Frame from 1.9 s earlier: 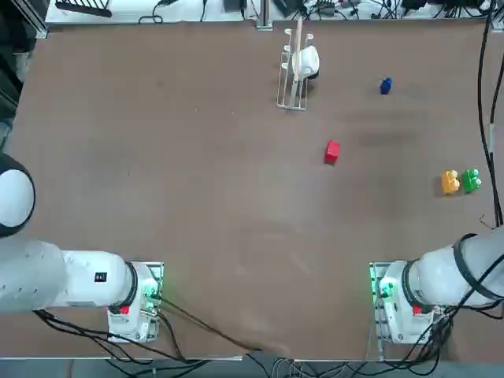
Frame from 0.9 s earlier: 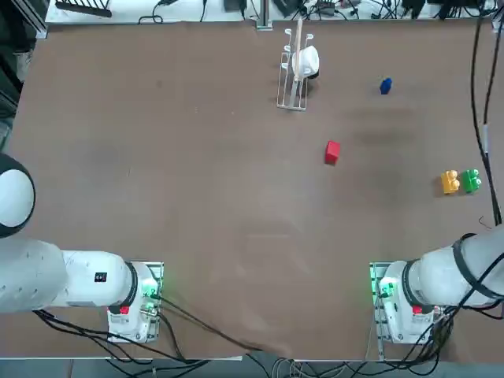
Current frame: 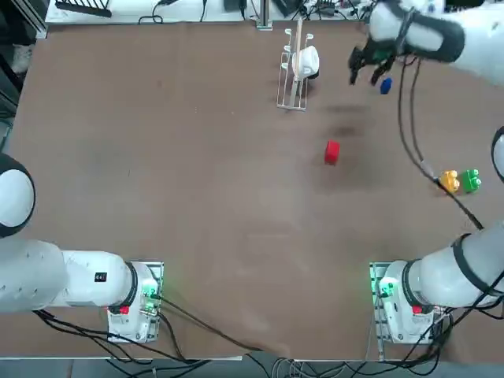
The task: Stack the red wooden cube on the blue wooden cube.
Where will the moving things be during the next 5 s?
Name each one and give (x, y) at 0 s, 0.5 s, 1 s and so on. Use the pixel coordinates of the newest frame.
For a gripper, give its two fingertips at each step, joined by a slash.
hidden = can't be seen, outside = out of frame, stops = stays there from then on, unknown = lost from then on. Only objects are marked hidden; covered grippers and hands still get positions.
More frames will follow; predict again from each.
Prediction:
red wooden cube: (332, 152) (332, 152) (332, 152) (332, 152) (332, 152) (332, 152) (332, 152) (335, 143) (340, 126) (361, 96) (383, 72)
right gripper: (352, 84)/(373, 85) (339, 114)/(359, 116) (328, 136)/(347, 141) (324, 139)/(343, 144) (324, 143)/(343, 148) (323, 147)/(342, 152) (322, 151)/(341, 156) (325, 144)/(342, 148) (331, 127)/(348, 130) (351, 98)/(368, 98) (374, 77)/(390, 74)

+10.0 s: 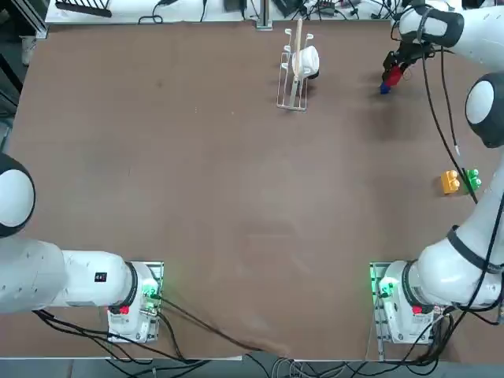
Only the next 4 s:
right gripper: (383, 79)/(402, 72) (383, 78)/(402, 72) (385, 72)/(404, 67) (392, 58)/(411, 53) outside outside outside outside outside

